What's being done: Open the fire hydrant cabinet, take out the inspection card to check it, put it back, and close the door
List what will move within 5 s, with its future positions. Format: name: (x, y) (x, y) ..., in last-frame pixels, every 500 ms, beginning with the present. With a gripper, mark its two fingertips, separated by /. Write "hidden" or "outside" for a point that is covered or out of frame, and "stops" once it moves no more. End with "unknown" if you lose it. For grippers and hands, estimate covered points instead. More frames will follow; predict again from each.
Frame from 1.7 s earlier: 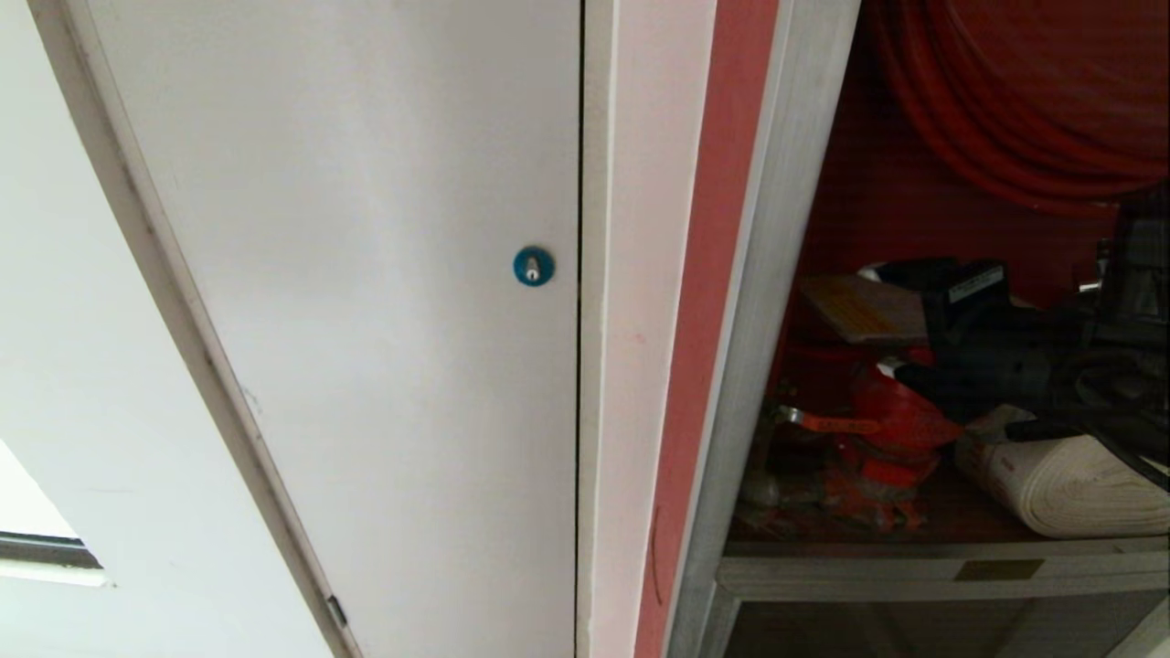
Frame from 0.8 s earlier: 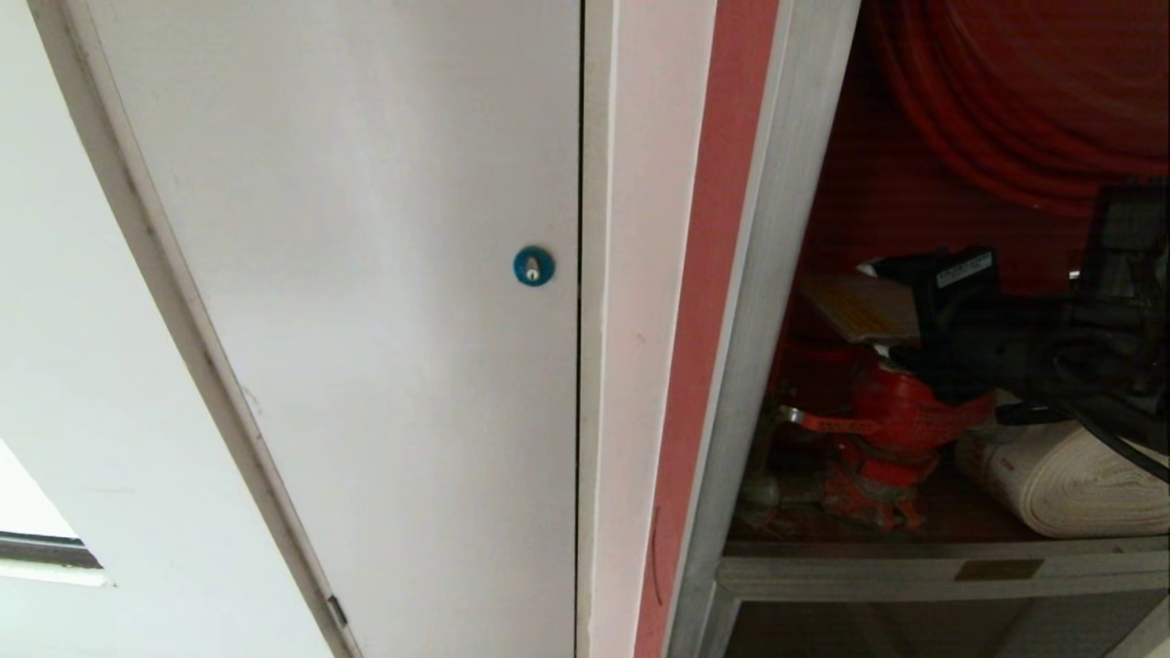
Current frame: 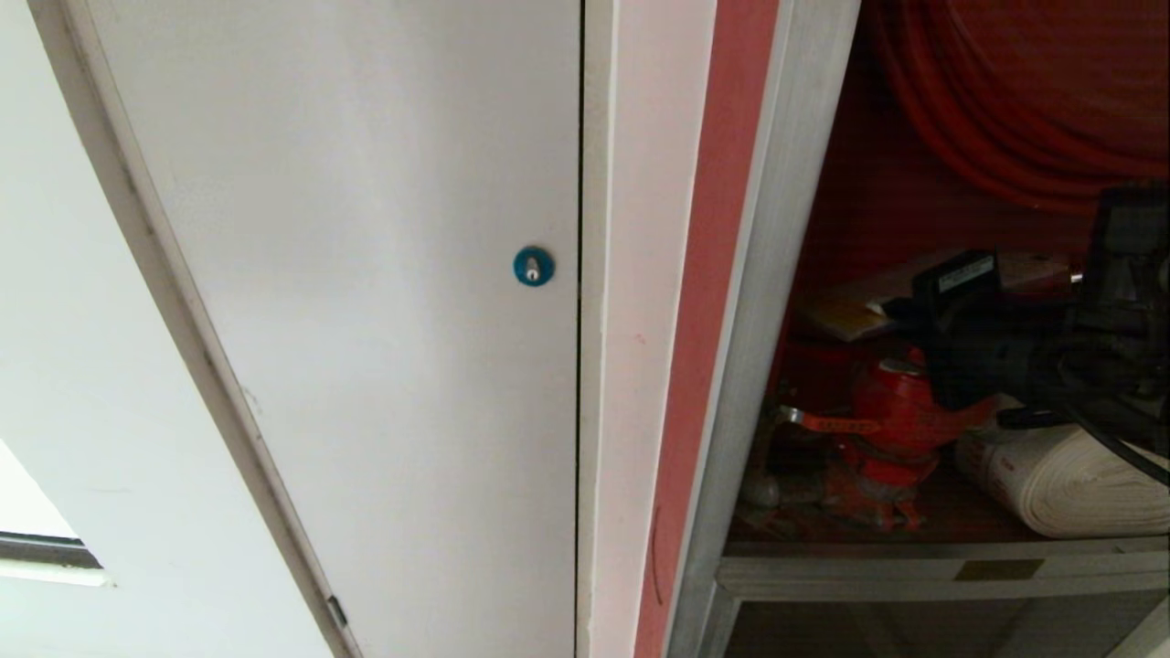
laminated inspection card: (932, 292) (970, 288) (1026, 322) (1076, 375) (1105, 427) (984, 443) (797, 346) (698, 306) (696, 329) (699, 358) (683, 398)
robot's right gripper: (919, 300)/(920, 303) (967, 297)/(968, 300) (1115, 326)/(1114, 329) outside outside (1075, 598)/(1071, 593) (836, 464)/(835, 461) (741, 435)/(742, 432) (751, 478)/(751, 474) (774, 535)/(773, 530) (783, 576)/(781, 571)

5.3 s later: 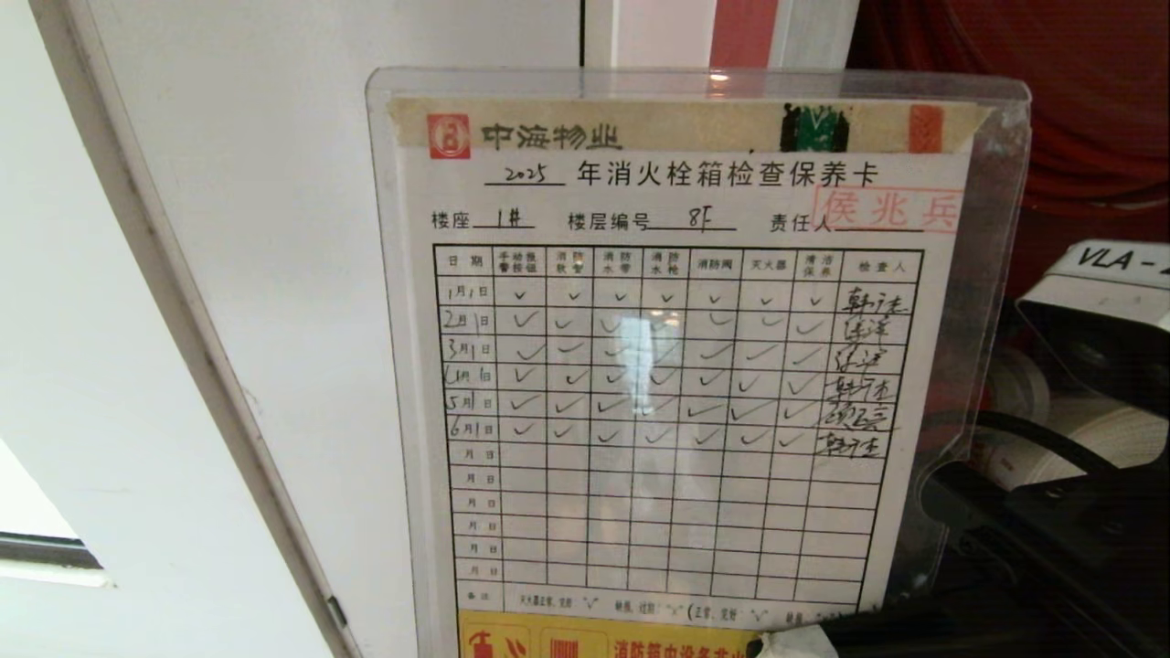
laminated inspection card: (676, 408) (685, 401) (815, 402) (959, 348) (1082, 267) (1129, 271) (1122, 285) (1116, 299) (1081, 302) (1011, 294) (964, 295)
robot's right gripper: (782, 582)/(779, 576) (788, 582)/(786, 576) (862, 576)/(860, 571) (1033, 550)/(1028, 545) outside outside outside outside (1124, 298)/(1123, 302) (1070, 264)/(1069, 268) (986, 281)/(986, 284)

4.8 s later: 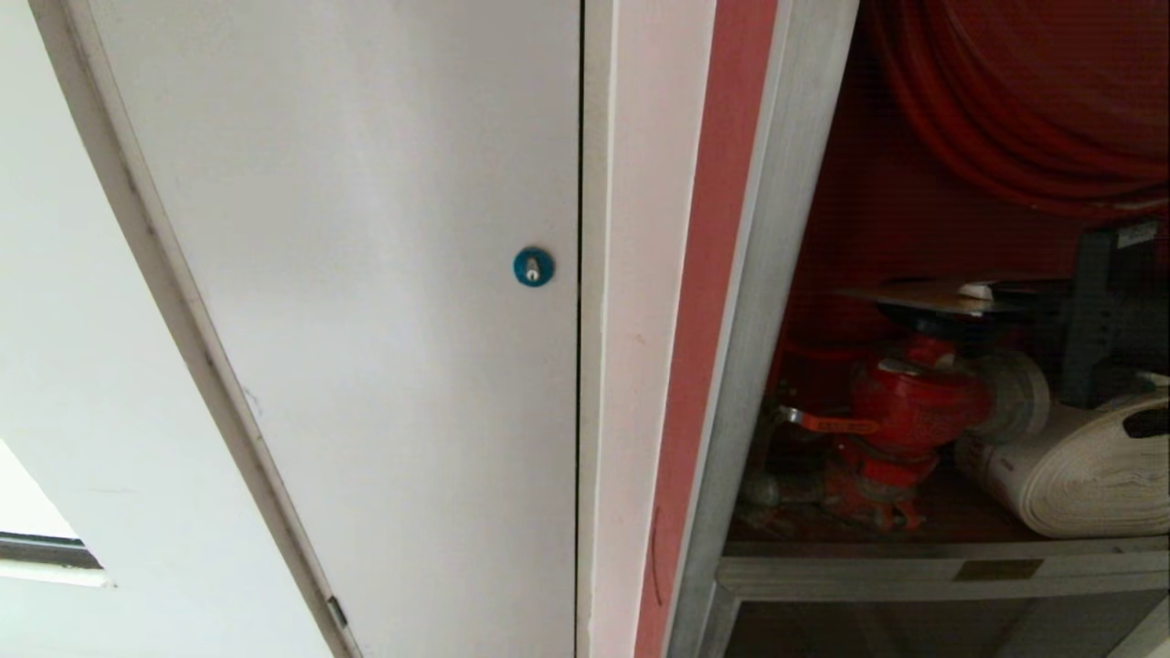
laminated inspection card: (978, 296) (944, 293) (935, 292) (928, 294) (925, 300) stops
robot's right gripper: (1015, 285)/(1014, 288) (969, 280)/(969, 283) (962, 270)/(962, 273) (949, 273)/(949, 276) (944, 245)/(941, 307) (923, 251)/(924, 344) (942, 273)/(951, 384) (1045, 339)/(1072, 451) (1069, 445)/(1071, 446) (1020, 399)/(1021, 399) (953, 364)/(955, 364)

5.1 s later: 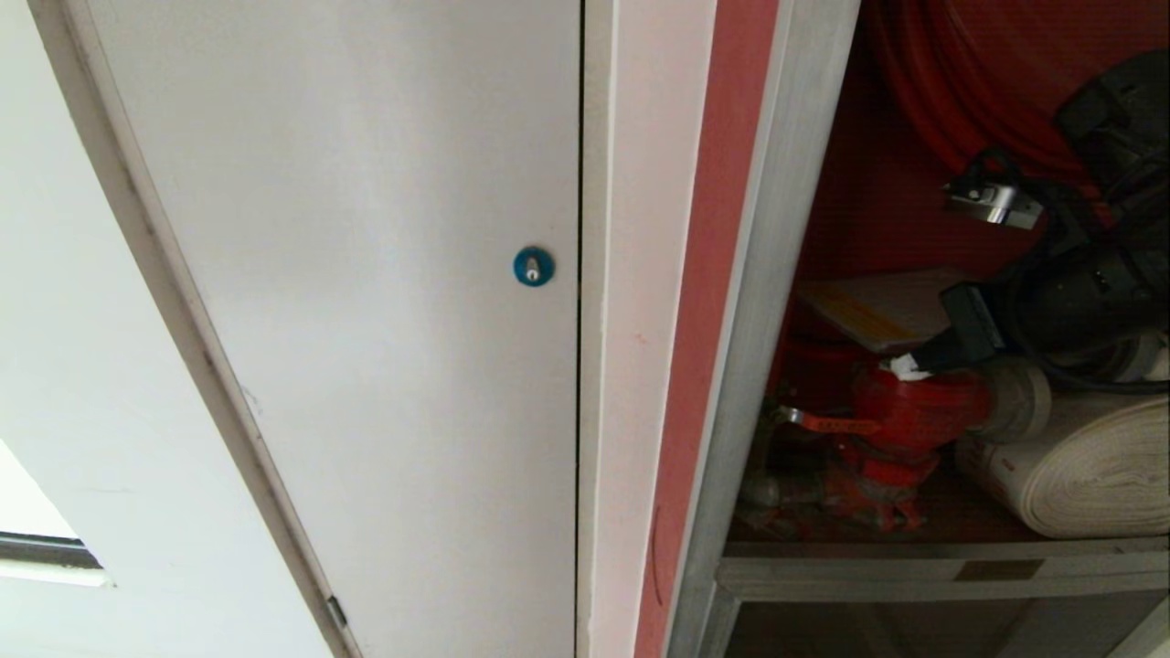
robot's right gripper: (939, 360)/(941, 360) (916, 350)/(918, 350) (906, 347)/(908, 347) (947, 366)/(949, 366) (1103, 396)/(1104, 395) outside outside outside outside outside outside

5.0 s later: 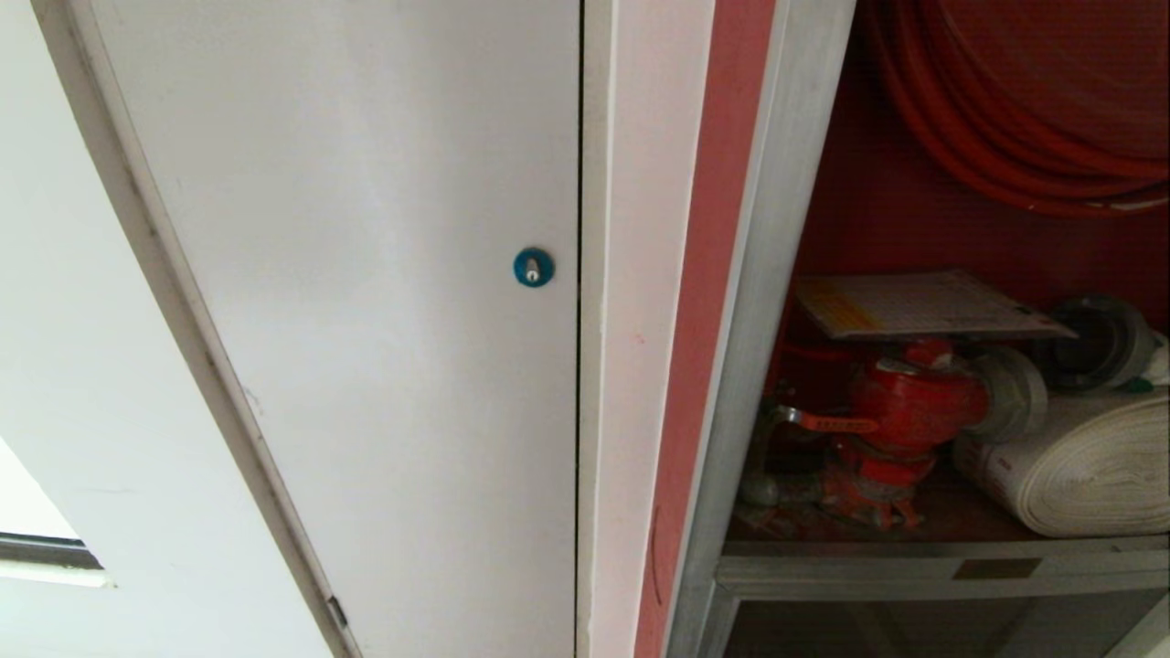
laminated inspection card: (921, 305) (921, 305) (921, 305) (921, 305) (921, 305) (893, 287) (852, 265) (815, 242) (784, 225) (763, 211) (759, 208)

